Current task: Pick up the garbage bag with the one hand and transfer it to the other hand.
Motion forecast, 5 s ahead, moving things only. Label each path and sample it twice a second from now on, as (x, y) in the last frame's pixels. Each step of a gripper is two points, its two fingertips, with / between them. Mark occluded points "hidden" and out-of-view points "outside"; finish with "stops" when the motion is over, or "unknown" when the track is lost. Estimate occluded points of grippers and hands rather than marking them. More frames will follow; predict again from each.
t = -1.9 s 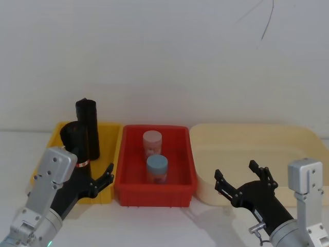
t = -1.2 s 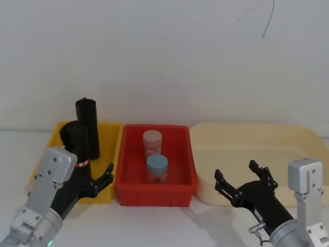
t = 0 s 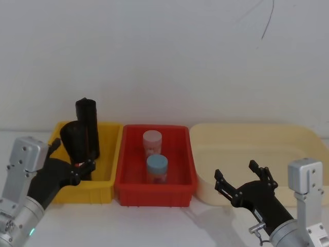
black garbage bag roll with label: (78, 150) (78, 150) (78, 150) (78, 150) (78, 150) (78, 150) (81, 133) (94, 114) (123, 102) (162, 115) (188, 132)
robot's left gripper: (60, 140)/(93, 153) (49, 140)/(83, 152) (48, 138)/(81, 148) (55, 133)/(87, 143) (65, 130)/(94, 138) (76, 128)/(91, 133) (77, 114)/(90, 119) (91, 86)/(105, 92) (125, 73)/(138, 81) (166, 84)/(178, 94) (197, 103)/(207, 112)

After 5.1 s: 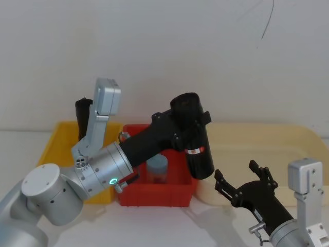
black garbage bag roll with label: (193, 135) (195, 139) (197, 143) (197, 143) (197, 144) (196, 144) (195, 144) (195, 143) (194, 143) (198, 138) (208, 132)
robot's left gripper: (198, 105)/(209, 114) (202, 110)/(213, 119) (203, 112)/(214, 121) (203, 112)/(214, 121) (204, 112)/(214, 121) (204, 112)/(214, 121) (204, 112)/(214, 121) (204, 112)/(214, 121) (204, 112)/(214, 121) (203, 111)/(216, 122) (198, 108)/(220, 127)
robot's right gripper: (216, 173)/(249, 163) (217, 173)/(250, 163) (222, 179)/(255, 164) (219, 188)/(250, 169) (201, 180)/(231, 157) (184, 171)/(213, 147) (173, 169)/(201, 144) (171, 163)/(198, 140) (174, 154)/(193, 140) (178, 150)/(193, 139) (186, 143)/(202, 133)

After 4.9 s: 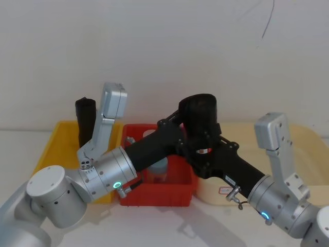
black garbage bag roll with label: (200, 135) (238, 122) (276, 109) (284, 149) (283, 157) stops
robot's left gripper: (198, 108)/(220, 126) (198, 108)/(220, 127) (197, 108)/(220, 127) (197, 108)/(219, 127) (172, 100)/(196, 117) (126, 98)/(152, 113) (96, 106)/(124, 119) (87, 110)/(116, 122) (85, 110)/(113, 123) stops
robot's right gripper: (183, 145)/(198, 135) (215, 129)/(230, 121) (261, 117)/(276, 111) (277, 122)/(305, 111) (257, 114)/(285, 99) (217, 118)/(242, 100) (173, 142)/(195, 121) (151, 154)/(171, 133) (143, 156)/(162, 137) (144, 159)/(162, 142) (148, 160)/(166, 144)

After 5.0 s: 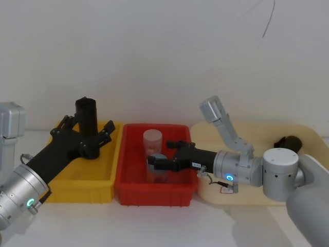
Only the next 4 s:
small jar with blue lid: (157, 169) (157, 169) (157, 169) (157, 170) (159, 160) (174, 136) (210, 120) (247, 130) (261, 161)
robot's right gripper: (148, 160)/(166, 144) (147, 165)/(164, 148) (146, 170)/(162, 151) (146, 167)/(158, 153) (148, 155)/(159, 143) (164, 129)/(177, 117) (202, 111)/(218, 100) (241, 121)/(259, 112) (251, 145)/(274, 135)

